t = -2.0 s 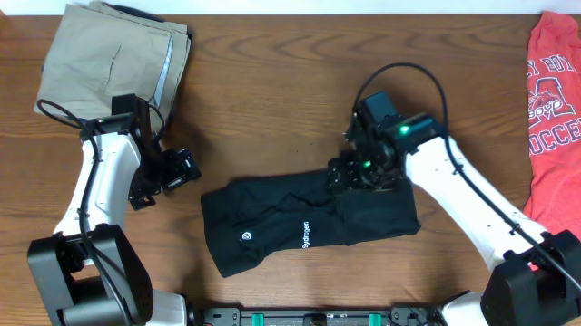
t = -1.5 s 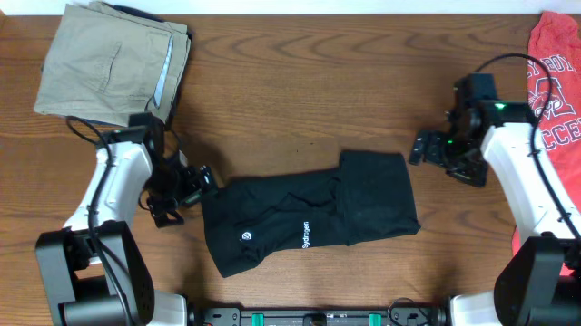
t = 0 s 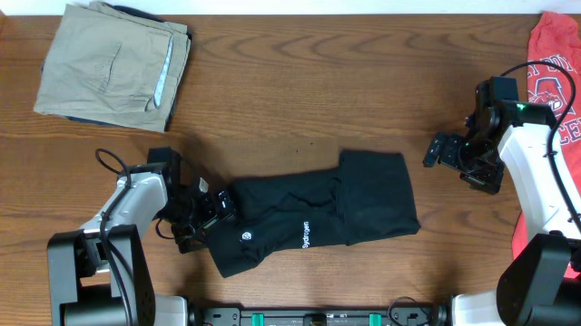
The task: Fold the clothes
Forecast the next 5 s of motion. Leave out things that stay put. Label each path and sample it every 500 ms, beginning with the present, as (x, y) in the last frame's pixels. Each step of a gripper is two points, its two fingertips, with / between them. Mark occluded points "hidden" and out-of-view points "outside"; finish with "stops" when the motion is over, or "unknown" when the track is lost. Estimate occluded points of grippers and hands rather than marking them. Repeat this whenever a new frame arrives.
black shorts with white logo: (309, 214) (318, 210) (303, 206) (276, 200) (280, 199) (297, 201) (299, 201) (299, 201) (299, 201) (299, 201) (312, 210)
robot's left gripper: (210, 244)/(242, 220) (234, 227)/(253, 217) (225, 221)/(226, 221) (193, 173)/(194, 173) (260, 173)/(261, 173) (298, 191)/(299, 191) (306, 192)/(314, 192) (317, 203)/(330, 204) (323, 221)/(332, 223) (274, 174)/(282, 174) (309, 203)/(317, 203)

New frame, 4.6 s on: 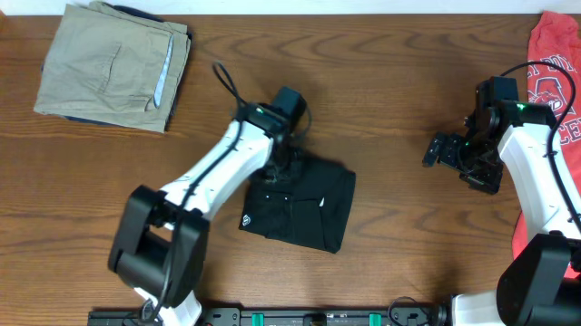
black shorts with white logo: (299, 201) (316, 212) (318, 214) (318, 214) (318, 214) (318, 214) (308, 191) (250, 122) (197, 84) (172, 66) (147, 56)
robot's left gripper: (281, 181)/(289, 180) (316, 205)/(323, 206) (285, 193)/(326, 197) (206, 170)/(246, 158) (243, 200)/(272, 191) (276, 207)/(298, 205) (272, 177)/(274, 177) (214, 110)/(217, 110) (167, 77)/(173, 77) (152, 53)/(159, 53) (113, 51)/(119, 50)

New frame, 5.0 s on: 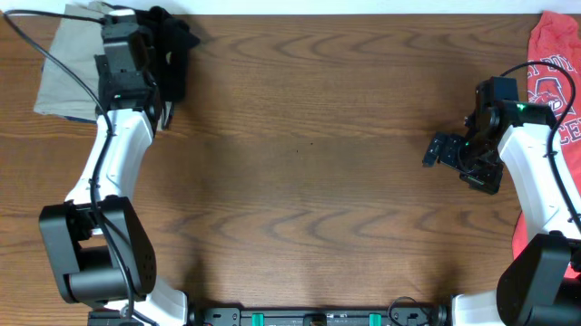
black shorts with white logo: (147, 56) (143, 56) (120, 53) (115, 58) stops
robot's left gripper: (113, 51)/(119, 50) (110, 51)/(115, 50) (79, 58)/(84, 56) (53, 66)/(94, 50) (36, 68)/(82, 42) (112, 150)/(151, 118) (152, 217)/(192, 191) (153, 220)/(193, 194) (151, 219)/(191, 193) (147, 194)/(187, 173) (151, 199)/(191, 184)

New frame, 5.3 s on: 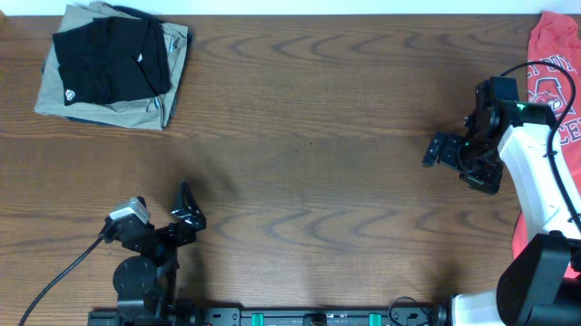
robot's left gripper: (143, 198)/(183, 183) (138, 192)/(178, 176) (137, 183)/(178, 170) (148, 178)/(197, 175) (155, 185)/(202, 182) stops
robot's right gripper: (427, 164)/(469, 185) (427, 164)/(469, 185) (427, 164)/(469, 185) (427, 164)/(469, 185) (427, 164)/(469, 185) (427, 164)/(469, 185) (427, 164)/(469, 185) (427, 164)/(469, 184) (414, 156)/(461, 170) (409, 165)/(454, 169) (398, 184)/(440, 172)

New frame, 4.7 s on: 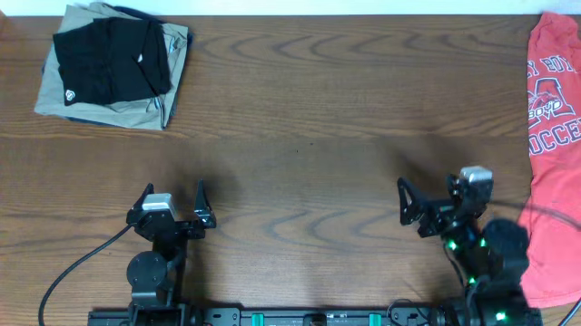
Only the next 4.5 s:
robot's right gripper: (401, 179)/(443, 173) (404, 183)/(448, 172) (410, 185)/(456, 179) (410, 185)/(458, 179) (410, 185)/(458, 179) (415, 184)/(464, 179) stops

